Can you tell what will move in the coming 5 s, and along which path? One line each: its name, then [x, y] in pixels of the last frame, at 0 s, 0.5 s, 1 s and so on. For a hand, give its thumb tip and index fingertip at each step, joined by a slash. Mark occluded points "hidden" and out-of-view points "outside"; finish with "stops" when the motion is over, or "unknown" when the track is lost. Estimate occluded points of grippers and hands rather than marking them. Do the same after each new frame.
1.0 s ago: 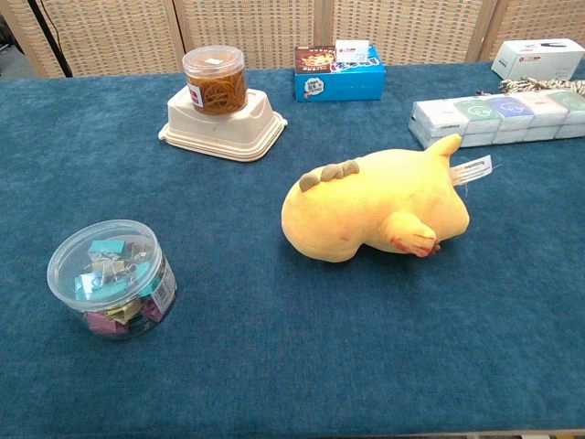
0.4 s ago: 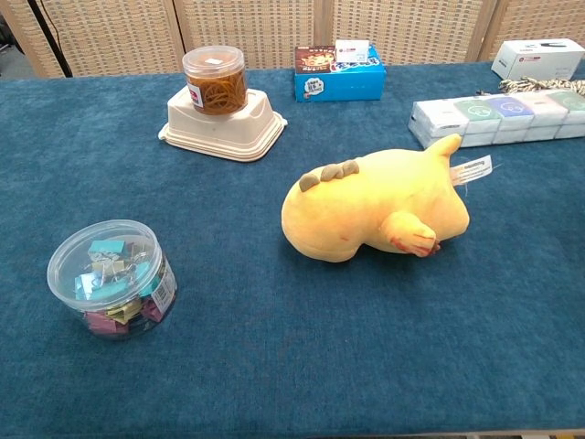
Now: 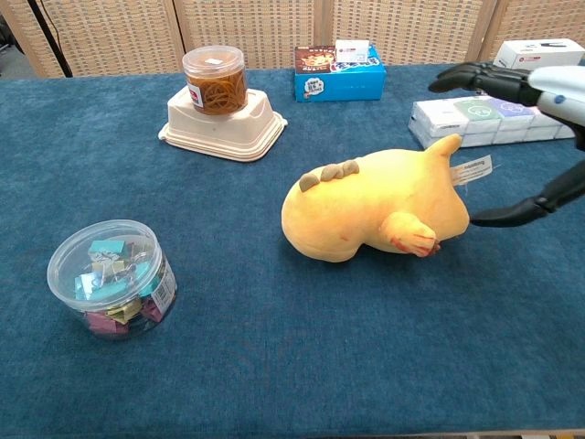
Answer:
yellow plush dinosaur: [377, 203] [377, 203] [377, 203] [377, 203] [385, 200] [418, 191] [397, 201] [386, 204] [386, 204] [392, 204] [403, 195]
five-fingered robot hand: [472, 220]/[431, 88] [344, 254]/[308, 126] [236, 244]/[218, 132] [224, 240]/[214, 137] [265, 228]/[260, 133] [340, 204]/[346, 118] [302, 222]/[303, 134] [243, 184]/[265, 125] [207, 214]/[231, 144] [255, 196]/[278, 145] [311, 158]/[329, 122]

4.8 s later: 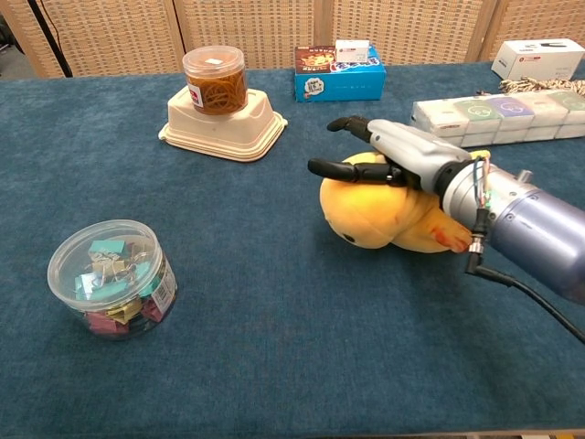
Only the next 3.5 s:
yellow plush dinosaur: [404, 197] [403, 192] [391, 198] [384, 204] [386, 206] [397, 200] [399, 197] [387, 203]
five-fingered robot hand: [310, 165]/[329, 128] [312, 148]/[328, 112] [255, 160]/[274, 111] [204, 185]/[226, 123] [224, 196]/[244, 139] [311, 150]/[327, 117] [346, 135]/[362, 111] [321, 112]/[337, 77]

